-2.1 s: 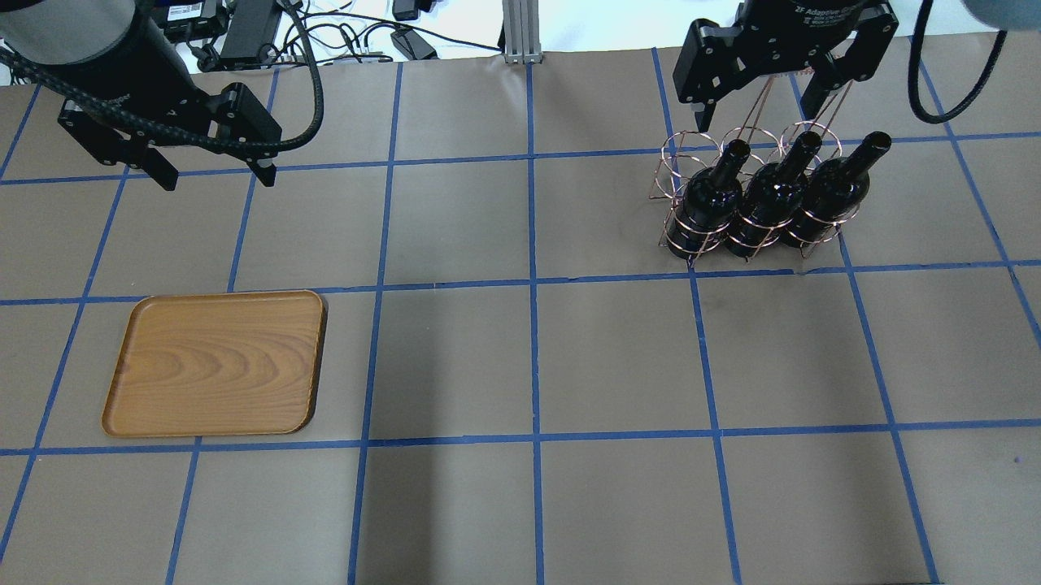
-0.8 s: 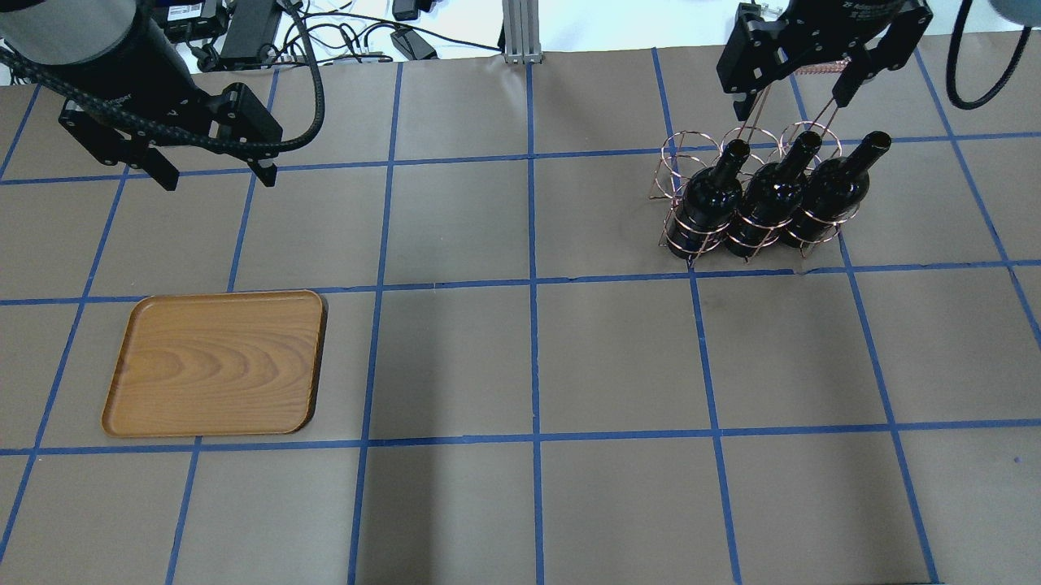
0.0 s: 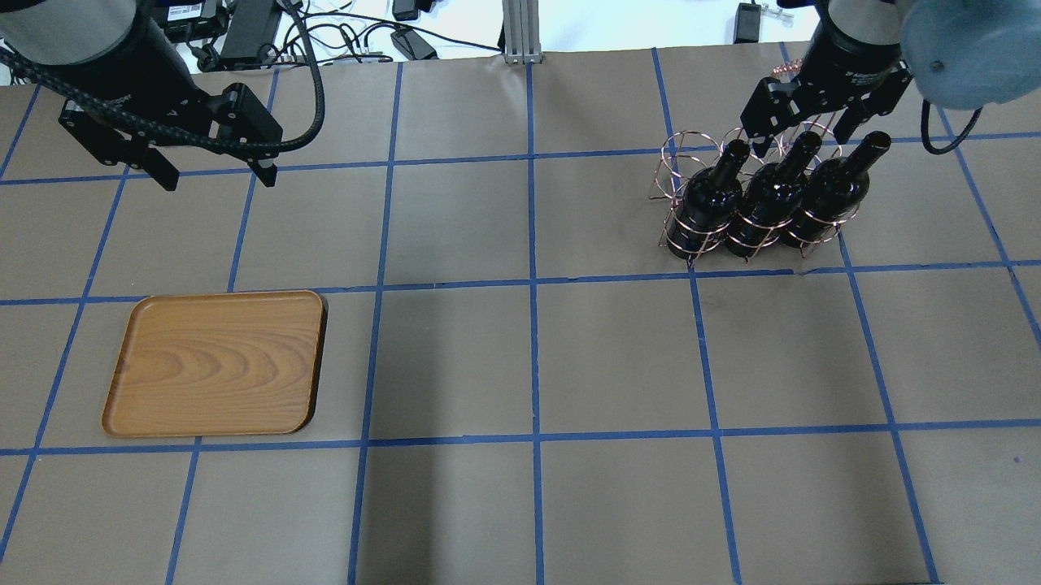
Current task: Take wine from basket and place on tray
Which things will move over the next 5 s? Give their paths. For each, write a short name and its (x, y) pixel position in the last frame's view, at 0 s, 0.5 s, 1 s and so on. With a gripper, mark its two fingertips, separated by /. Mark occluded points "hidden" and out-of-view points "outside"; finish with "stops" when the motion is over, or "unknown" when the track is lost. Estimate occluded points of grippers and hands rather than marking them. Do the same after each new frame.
dark wine bottle: (771, 197) (771, 197) (771, 197) (771, 197) (771, 196) (772, 192) (774, 185) (792, 156) (776, 156) (700, 192) (603, 217)
robot's right gripper: (761, 149)/(836, 137) (779, 151)/(853, 142) (777, 152)/(845, 144) (768, 150)/(831, 144) (771, 158)/(820, 153) (776, 172)/(812, 169) (784, 165)/(808, 163) (817, 108)/(845, 105) (821, 113)/(857, 107) (693, 162)/(730, 158) (564, 187)/(594, 187)

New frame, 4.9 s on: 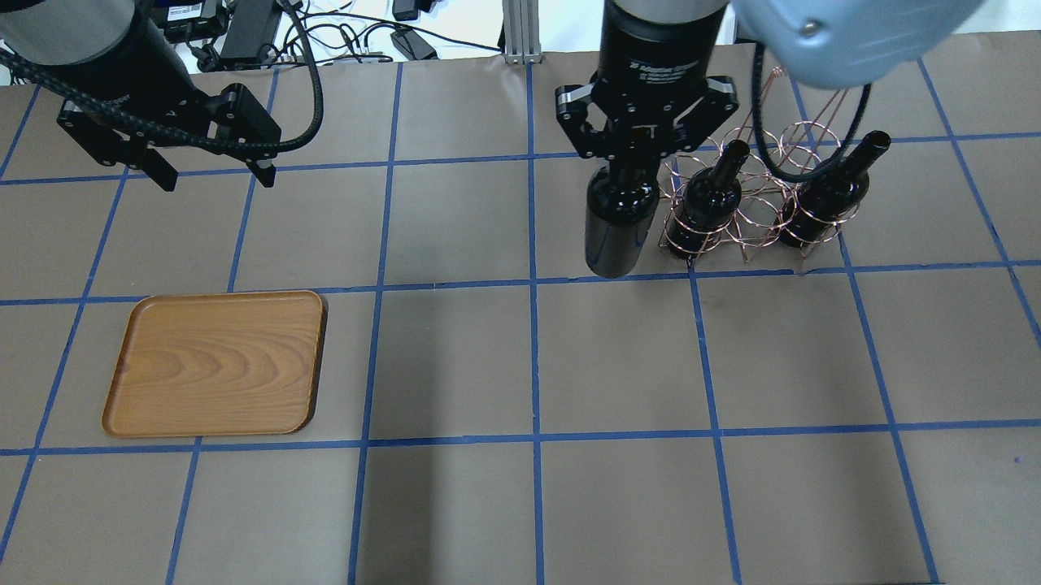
dark wine bottle: (623, 211) (519, 244) (511, 258) stops
robot's left gripper: (184, 184)/(273, 180) (184, 184)/(273, 180) (184, 184)/(273, 180) (184, 184)/(273, 180) (184, 184)/(274, 180) (185, 184)/(274, 180) (192, 184)/(280, 180) (276, 183)/(360, 168) (413, 194)/(489, 179) (473, 211)/(543, 204) (489, 225)/(524, 223)
robot's right gripper: (585, 182)/(616, 181) (500, 219)/(526, 220) (493, 238)/(518, 239) (486, 235)/(526, 237) (505, 181)/(576, 178) (677, 113)/(765, 100) (720, 151)/(809, 133) stops

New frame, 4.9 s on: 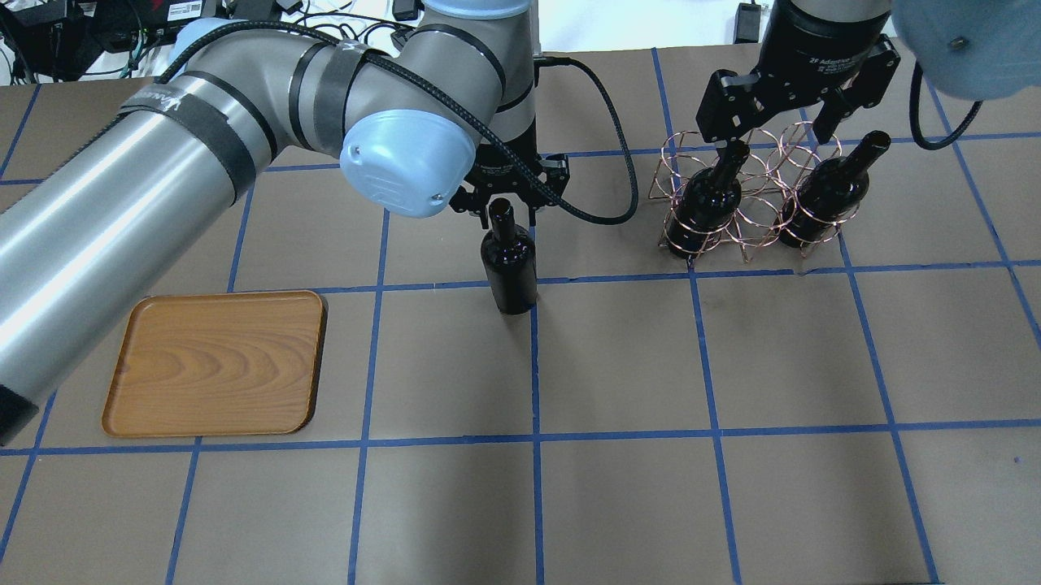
dark wine bottle: (509, 260) (478, 261) (344, 250) (220, 300) (170, 335) (162, 348) (156, 356) stops
robot's left gripper: (486, 223)/(530, 220) (461, 217)/(487, 216) (320, 205)/(347, 203) (150, 250)/(175, 249) (86, 314)/(112, 314) (86, 314)/(114, 315) (44, 288)/(113, 288) (56, 211)/(148, 200) (133, 206)/(231, 189) (143, 207)/(241, 191) (143, 208)/(242, 192)

